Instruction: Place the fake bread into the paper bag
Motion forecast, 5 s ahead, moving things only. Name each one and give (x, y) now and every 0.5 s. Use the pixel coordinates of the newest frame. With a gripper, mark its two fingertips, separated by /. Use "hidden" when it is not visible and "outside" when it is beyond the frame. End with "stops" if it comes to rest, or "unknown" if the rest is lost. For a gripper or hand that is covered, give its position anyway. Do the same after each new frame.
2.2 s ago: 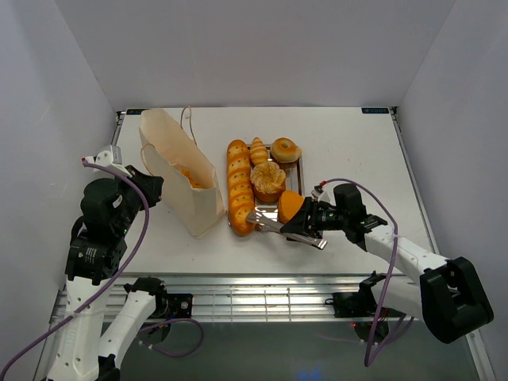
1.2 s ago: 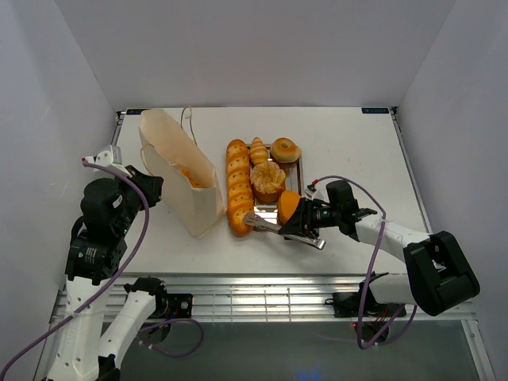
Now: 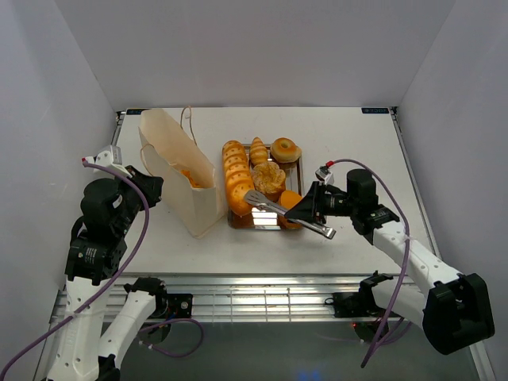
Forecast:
long baguette: (237, 178) (236, 164) (237, 165) (234, 183) (234, 183) (234, 183) (234, 183) (233, 183) (233, 183) (234, 178) (236, 172)
metal tongs: (289, 214) (295, 198) (300, 188) (300, 194) (298, 220) (295, 226) (293, 216) (288, 217) (283, 218) (284, 211) (287, 201)
robot's right gripper: (284, 215)/(287, 218) (290, 201)/(292, 204) (297, 172)/(297, 173) (295, 197)/(296, 198) (293, 227)/(297, 229) (290, 227)/(297, 230) (287, 218)/(296, 220) (280, 218)/(290, 219) (276, 220)/(286, 222) (276, 220)/(278, 221) (283, 202)/(285, 203)

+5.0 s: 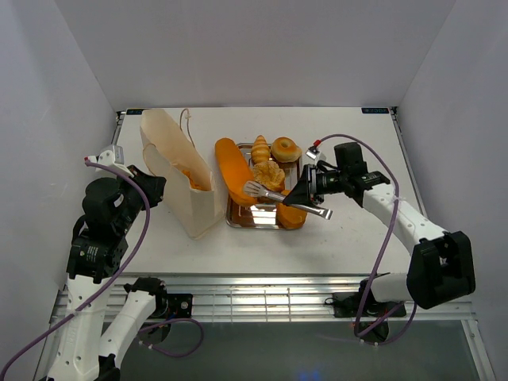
long baguette: (236, 172) (242, 136) (197, 96) (179, 158) (193, 165) (178, 164) (173, 155) (175, 155) (171, 154) (166, 155) (168, 162)
metal tongs: (287, 201) (293, 165) (283, 151) (271, 187) (275, 194) (257, 188) (246, 172) (246, 170) (242, 168) (235, 161) (234, 155)
paper bag: (183, 175) (183, 175) (183, 175) (183, 175) (183, 175) (180, 175) (181, 174) (179, 173) (176, 172) (167, 171) (158, 171)
robot's right gripper: (283, 202)/(285, 203) (289, 170)/(290, 172) (283, 153)/(282, 153) (269, 190)/(269, 190) (271, 197)/(272, 197) (253, 188)/(255, 189) (240, 171)/(241, 174) (243, 172)/(245, 175) (244, 174)/(247, 178) (230, 159)/(234, 167) (228, 156)/(234, 165)

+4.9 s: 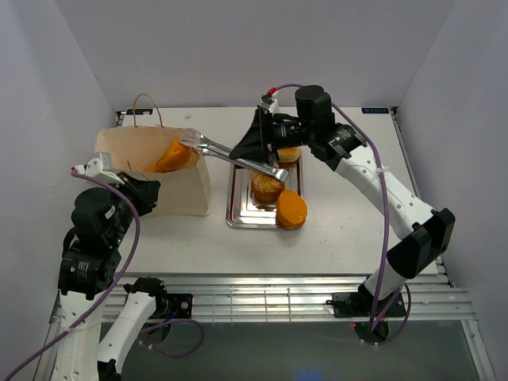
long baguette: (167, 161) (171, 163) (174, 165) (174, 165) (174, 165) (180, 163) (198, 164) (202, 190) (211, 184) (231, 134) (233, 150)
metal tongs: (233, 156) (237, 150) (240, 144) (227, 136) (223, 133) (250, 145) (267, 166) (263, 181) (264, 190) (272, 190) (297, 186)
paper bag: (157, 171) (160, 172) (163, 173) (163, 173) (163, 173) (166, 174) (181, 187) (181, 207) (188, 209) (219, 178) (224, 195)
robot's left gripper: (157, 181)/(158, 180) (158, 181)/(159, 180) (157, 182)/(159, 182) (159, 184)/(160, 183) (159, 184)/(161, 184) (170, 182)/(171, 182) (202, 156)/(203, 156) (165, 193)/(166, 193) (190, 134)/(192, 134) (210, 114)/(211, 114) (204, 130)/(205, 131)
robot's right gripper: (228, 156)/(234, 166) (232, 152)/(236, 159) (239, 142)/(242, 146) (227, 137)/(230, 138) (226, 135)/(228, 136) (261, 139)/(263, 141) (264, 171)/(267, 173) (258, 198)/(260, 196) (260, 196)/(263, 195) (271, 195)/(274, 196) (297, 183)/(301, 185)

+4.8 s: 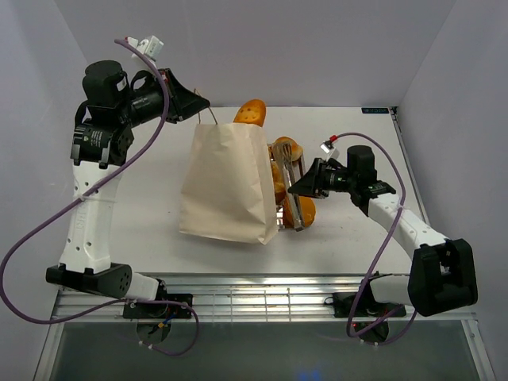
long baguette: (242, 139) (215, 170) (212, 184) (226, 184) (239, 194) (247, 208) stops
metal tongs: (290, 187) (313, 184) (325, 188) (331, 196) (333, 200) stops
paper bag: (229, 184) (213, 215) (210, 231) (215, 237) (217, 250) (217, 262) stops
robot's left gripper: (208, 100)/(209, 101) (193, 165)/(194, 165) (193, 163)/(194, 164) (197, 162)/(198, 162) (195, 187)/(196, 187) (187, 221)/(188, 222) stops
robot's right gripper: (288, 189)/(291, 191) (314, 174)/(320, 176) (322, 194)/(330, 197) (325, 195)/(339, 199) (289, 143)/(301, 146) (286, 166)/(294, 173) (291, 182)/(294, 187) (298, 180)/(301, 185) (296, 180)/(298, 185) (292, 181)/(294, 186) (287, 180)/(288, 183)

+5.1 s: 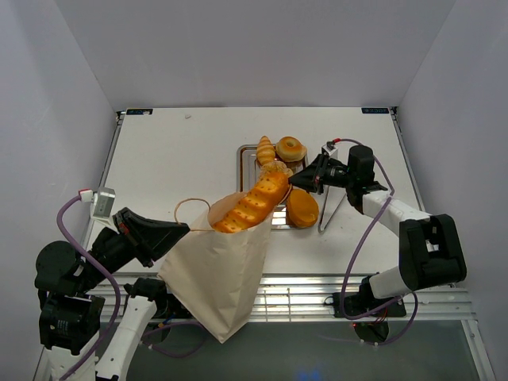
long baguette: (245, 211) (226, 185) (226, 142) (188, 177) (201, 184) (205, 191) (204, 199) (203, 202) (204, 204) (206, 206) (210, 206)
paper bag: (217, 264) (214, 236) (218, 150) (176, 155) (182, 178) (184, 183) (198, 183) (202, 184) stops
robot's left gripper: (187, 222)/(188, 223) (181, 178)/(182, 178) (170, 124)/(172, 123) (168, 180)/(169, 180) (151, 174)/(153, 174) (148, 182)/(149, 182) (142, 170)/(143, 170) (139, 181)/(141, 180) (154, 176)/(156, 176) (157, 177)/(159, 177) (172, 182)/(174, 182)
robot's right gripper: (287, 180)/(287, 181) (255, 148)/(255, 148) (233, 111)/(233, 111) (216, 154)/(216, 154) (212, 135)/(212, 135) (211, 135)/(212, 135) (216, 137)/(216, 137) (211, 143)/(214, 142) (227, 142)/(246, 136) (286, 132)/(312, 128) (322, 193)/(348, 198)

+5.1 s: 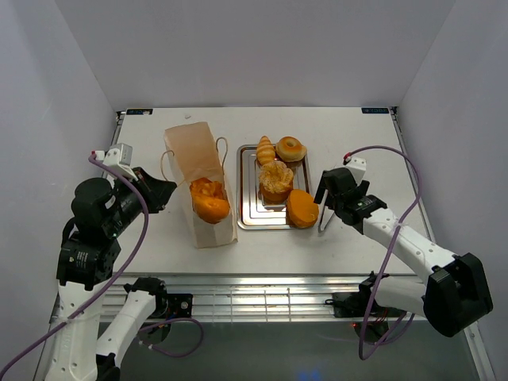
metal tongs: (333, 200) (332, 199) (331, 197) (332, 197) (334, 195) (345, 174) (327, 185) (327, 188) (326, 189) (329, 187) (341, 181)
small bagel: (289, 147) (289, 147) (289, 147) (288, 147) (288, 146) (288, 146) (290, 143) (298, 133) (301, 132) stops
robot's left gripper: (174, 182)/(175, 181) (179, 185)/(181, 185) (181, 184)/(182, 184) (182, 185)/(183, 185) (183, 186)/(184, 186) (183, 186)/(184, 186) (183, 187)/(184, 187) (184, 188)/(185, 188) (188, 189)/(189, 189) stops
robot's right gripper: (322, 194)/(348, 201) (321, 198)/(345, 206) (323, 197)/(339, 204) (323, 192)/(339, 200) (330, 196)/(337, 199) (337, 172)/(348, 177) (319, 167)/(329, 175) (319, 165)/(331, 174) (322, 183)/(338, 189) (324, 189)/(335, 193) (336, 179)/(346, 187)

